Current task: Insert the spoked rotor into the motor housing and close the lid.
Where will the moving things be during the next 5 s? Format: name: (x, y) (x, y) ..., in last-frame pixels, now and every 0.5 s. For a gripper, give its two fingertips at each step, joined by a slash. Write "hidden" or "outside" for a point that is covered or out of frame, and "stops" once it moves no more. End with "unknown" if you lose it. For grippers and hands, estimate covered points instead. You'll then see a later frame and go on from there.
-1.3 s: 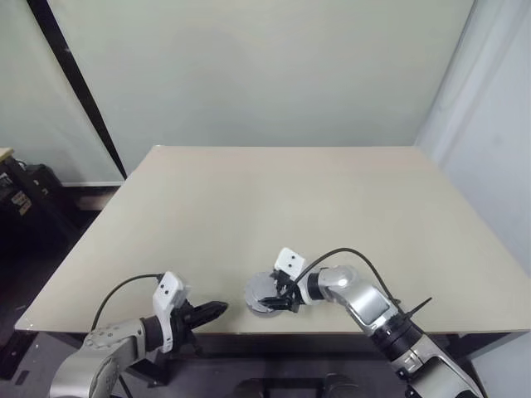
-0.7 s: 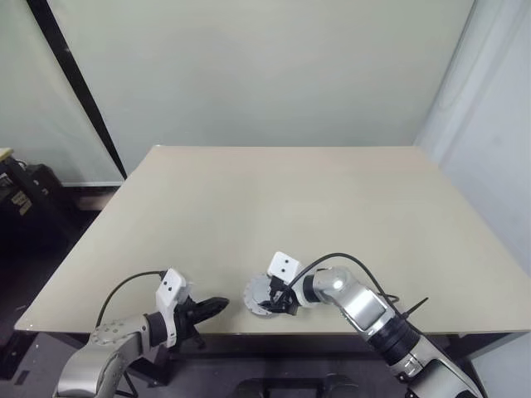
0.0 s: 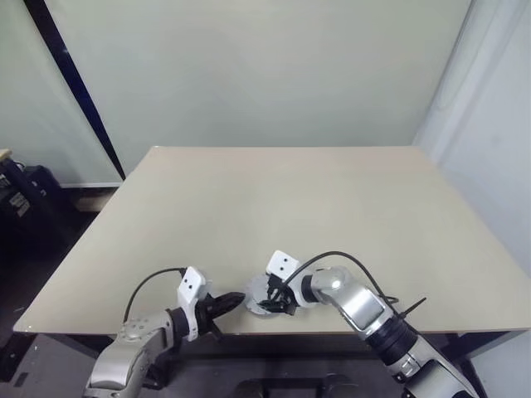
gray round motor housing: (265, 298) (266, 298) (268, 298) (270, 298) (270, 298) (270, 298) (270, 298) (270, 298) (266, 295) (260, 290) (254, 285)
gray round lid: (264, 294) (266, 294) (268, 294) (270, 294) (270, 294) (270, 294) (270, 294) (270, 294) (265, 292) (258, 286) (252, 281)
left gripper: (246, 295)/(241, 301) (249, 294)/(245, 299) (254, 294)/(250, 299) (255, 294)/(251, 300) (256, 294)/(252, 300) (256, 294)/(252, 299) (256, 294)/(252, 299) (256, 294)/(252, 299) (251, 292)/(247, 298) (247, 284)/(243, 291) (243, 275)/(240, 285)
right gripper: (256, 303)/(269, 280) (257, 302)/(268, 280) (259, 303)/(271, 280) (260, 307)/(272, 278) (269, 283)/(287, 263) (285, 294)/(290, 289) (278, 285)/(291, 297) (275, 291)/(285, 301) (278, 288)/(283, 295) (273, 284)/(277, 291) (268, 279)/(272, 288)

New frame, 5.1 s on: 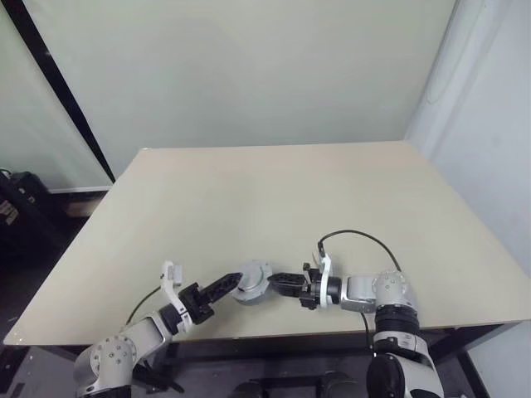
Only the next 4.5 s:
gray round motor housing: (252, 284) (251, 280) (249, 277) (234, 269) (210, 258) (183, 249) (176, 258) (172, 265) (170, 269) (164, 269)
gray round lid: (251, 279) (250, 276) (248, 273) (233, 266) (209, 255) (182, 246) (174, 255) (170, 263) (168, 266) (163, 265)
left gripper: (242, 274)/(239, 284) (246, 270)/(242, 282) (248, 266)/(244, 279) (235, 258)/(230, 271) (212, 248)/(208, 262) (187, 240)/(184, 255) (186, 242)/(183, 258) (178, 254)/(176, 267) (192, 252)/(185, 264) (252, 261)/(226, 246)
right gripper: (267, 279)/(270, 287) (267, 276)/(270, 285) (265, 275)/(269, 284) (266, 270)/(275, 270) (269, 265)/(286, 251) (262, 282)/(279, 252) (265, 284)/(281, 253) (265, 284)/(281, 254) (279, 271)/(297, 246) (308, 260)/(329, 240)

